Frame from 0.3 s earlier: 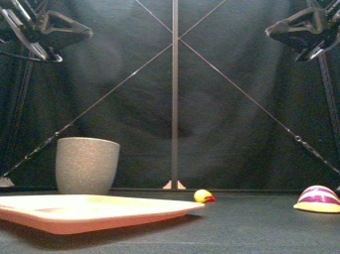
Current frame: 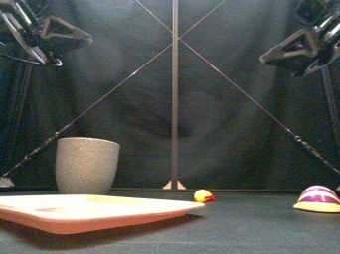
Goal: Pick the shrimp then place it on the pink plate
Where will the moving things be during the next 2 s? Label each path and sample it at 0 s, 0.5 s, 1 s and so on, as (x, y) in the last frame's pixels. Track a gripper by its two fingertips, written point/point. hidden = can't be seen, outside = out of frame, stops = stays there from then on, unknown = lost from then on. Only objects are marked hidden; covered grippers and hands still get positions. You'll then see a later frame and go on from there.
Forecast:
left gripper: (91, 38)/(91, 40) (95, 53)/(95, 56) (95, 55)/(94, 58) (95, 57)/(94, 60) (95, 58)/(94, 61)
right gripper: (261, 58)/(262, 60) (237, 94)/(239, 95) (223, 126)/(226, 129) (208, 159)/(212, 162) (199, 178)/(205, 181)

